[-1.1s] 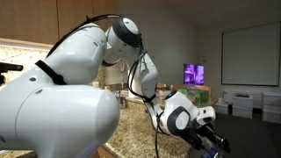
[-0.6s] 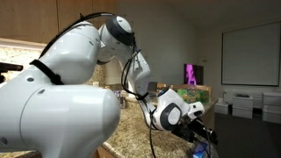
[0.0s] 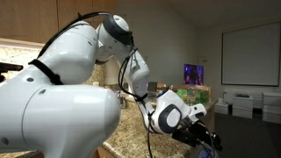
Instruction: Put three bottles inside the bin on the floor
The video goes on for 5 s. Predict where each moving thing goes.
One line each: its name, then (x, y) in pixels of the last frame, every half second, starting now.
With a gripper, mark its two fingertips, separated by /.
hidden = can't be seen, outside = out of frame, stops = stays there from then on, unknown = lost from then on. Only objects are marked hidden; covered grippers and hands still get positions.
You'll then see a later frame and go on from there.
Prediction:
gripper: (221, 149)/(214, 147) (218, 146)/(212, 144) (218, 142)/(210, 141) (219, 141)/(204, 138) (222, 150)/(205, 146) (213, 132)/(197, 128) (191, 116)/(178, 112) (191, 119)/(179, 116) (185, 123)/(177, 119) (181, 119)/(173, 114) (178, 117)/(169, 113)

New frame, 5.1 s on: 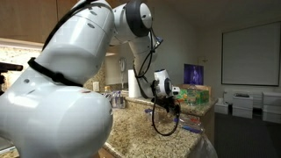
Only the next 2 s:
gripper: (178, 117)/(169, 113) (177, 116)/(166, 114) (178, 118)/(165, 116) (179, 121)/(166, 121) (177, 122)/(165, 122)

